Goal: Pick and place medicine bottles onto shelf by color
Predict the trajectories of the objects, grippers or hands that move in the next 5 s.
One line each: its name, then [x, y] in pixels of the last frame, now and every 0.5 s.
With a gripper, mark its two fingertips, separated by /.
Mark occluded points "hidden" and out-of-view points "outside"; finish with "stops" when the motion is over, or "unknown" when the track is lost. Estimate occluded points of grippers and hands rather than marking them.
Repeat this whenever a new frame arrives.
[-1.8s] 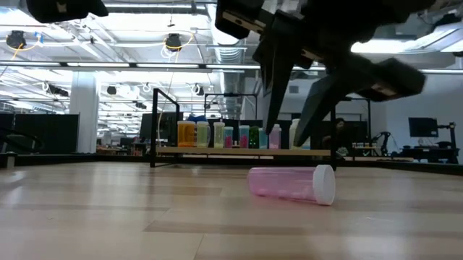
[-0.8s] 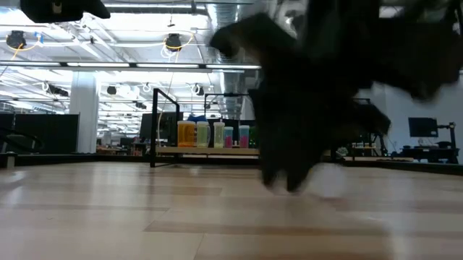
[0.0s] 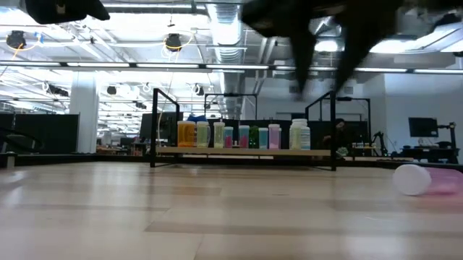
pink pill bottle with white cap: [430, 181] [439, 181] [438, 181] [436, 181] [384, 128] [332, 76] [289, 32] [279, 21] [269, 11] [264, 4] [267, 2]
robot's left gripper: [107, 17]/outside [109, 19]/outside [113, 19]/outside [114, 19]/outside [120, 19]/outside outside outside outside outside [250, 5]/outside [251, 1]/outside
robot's right gripper: [338, 104]/[304, 102] outside/[442, 127] outside/[435, 144] outside/[429, 180] [462, 203]/[427, 195] [402, 151]/[384, 153] [292, 20]/[288, 34] [290, 11]/[286, 25] [273, 8]/[271, 22] [265, 3]/[263, 17] outside/[260, 4]

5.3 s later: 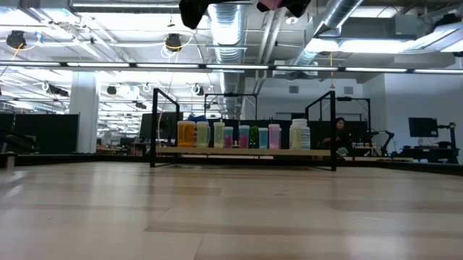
pink pill bottle with white cap: [269, 1] [261, 20] [253, 47] [244, 96] [241, 119] [229, 131] [228, 133] stops
robot's left gripper: outside [254, 4]/outside [246, 48]/[250, 41] [241, 99]/[246, 96] [236, 115]/[240, 114] [228, 127]/[232, 126] [224, 133]/[227, 132] [223, 132]/[228, 132] [225, 132]/[232, 131] [238, 104]/[246, 103] [264, 86]/[271, 78]
robot's right gripper: outside/[263, 7] outside/[292, 16] [343, 14]/[332, 28] [336, 63]/[334, 70] [338, 88]/[337, 93] [330, 83]/[329, 88] [328, 84]/[329, 89] [328, 84]/[329, 89] [329, 85]/[329, 89] [350, 85]/[346, 89] [433, 77]/[408, 92]

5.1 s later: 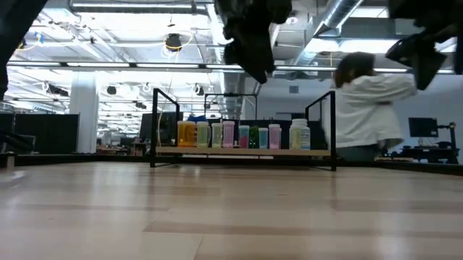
yellow pill bottle with white cap: hidden hidden hidden hidden hidden hidden hidden hidden hidden [395, 74] [352, 71]
robot's left gripper: [264, 82]/[270, 73] [246, 56]/[253, 42] [254, 15]/outside [255, 14]/outside [256, 14]/outside [255, 15]/outside [253, 17]/outside [253, 17]/outside [242, 29]/[257, 6] [248, 50]/[259, 46] [295, 57]/[303, 48]
robot's right gripper: [460, 73]/[422, 90] outside outside outside outside outside outside outside outside [387, 78]/[374, 84] [369, 80]/[362, 85]

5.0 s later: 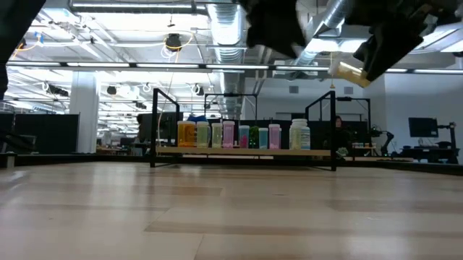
yellow pill bottle with white cap: [352, 71] [352, 71] [343, 70] [335, 59] [327, 48] [320, 37] [320, 36] [294, 64] [257, 94] [237, 104] [230, 108]
robot's left gripper: [295, 57]/[303, 48] [322, 42]/[335, 32] [295, 75]/[309, 67] [301, 49]/[311, 35] [301, 47]/[314, 31] [306, 39]/[317, 26] [311, 33]/[317, 25] [297, 53]/[303, 48] [248, 92]/[253, 90] [231, 102]/[236, 99] [227, 103]/[231, 102]
robot's right gripper: [369, 80]/[362, 85] [370, 80]/[364, 84] [357, 78]/[352, 82] [334, 65]/[332, 71] [340, 50]/[336, 58] [335, 44]/[331, 52] [337, 46]/[332, 57] [363, 35]/[353, 50] [360, 55]/[354, 64] [340, 57]/[336, 67] [332, 72]/[329, 80]

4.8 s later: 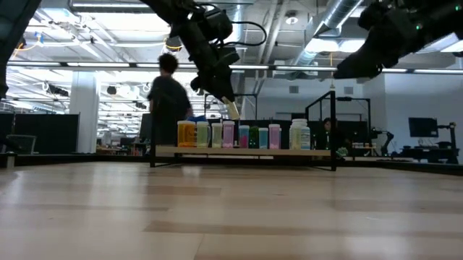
yellow pill bottle with white cap: [231, 108] [229, 108] [227, 109] [229, 112] [233, 119] [234, 126] [234, 132] [234, 134] stops
robot's left gripper: [228, 103]/[232, 101] [227, 103]/[230, 102] [227, 104]/[230, 102] [226, 104]/[229, 103] [231, 114]/[234, 113] [232, 119]/[235, 118] [231, 125]/[234, 125] [231, 126]/[233, 125] [230, 130]/[232, 130] [233, 130]/[235, 130] [235, 123]/[238, 123]
robot's right gripper: [336, 68]/[333, 77] [337, 70]/[332, 79] [349, 87]/[343, 97] [355, 109]/[350, 118] [359, 118]/[353, 126] stops

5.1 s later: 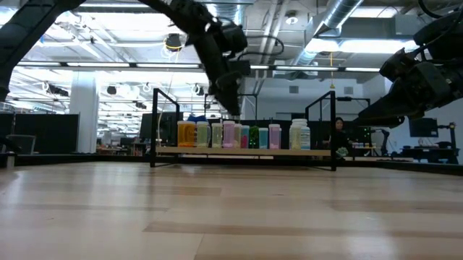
robot's left gripper: [235, 116]/[238, 115] [237, 77]/[241, 74] [250, 38]/[257, 37] [260, 50]/[269, 52] [264, 48]/[273, 50] [272, 42]/[282, 38] [273, 39]/[286, 32] [263, 46]/[277, 39] [258, 58]/[271, 52] [223, 49]/[232, 45] [215, 18]/[222, 5]
robot's right gripper: [359, 118]/[354, 126] [359, 118]/[354, 126] [359, 118]/[354, 126] [359, 118]/[354, 126] [359, 118]/[354, 126] [359, 118]/[354, 126] [358, 117]/[353, 126] [362, 71]/[351, 95] [372, 20]/[354, 52] [351, 61]/[352, 82] outside/[449, 83]

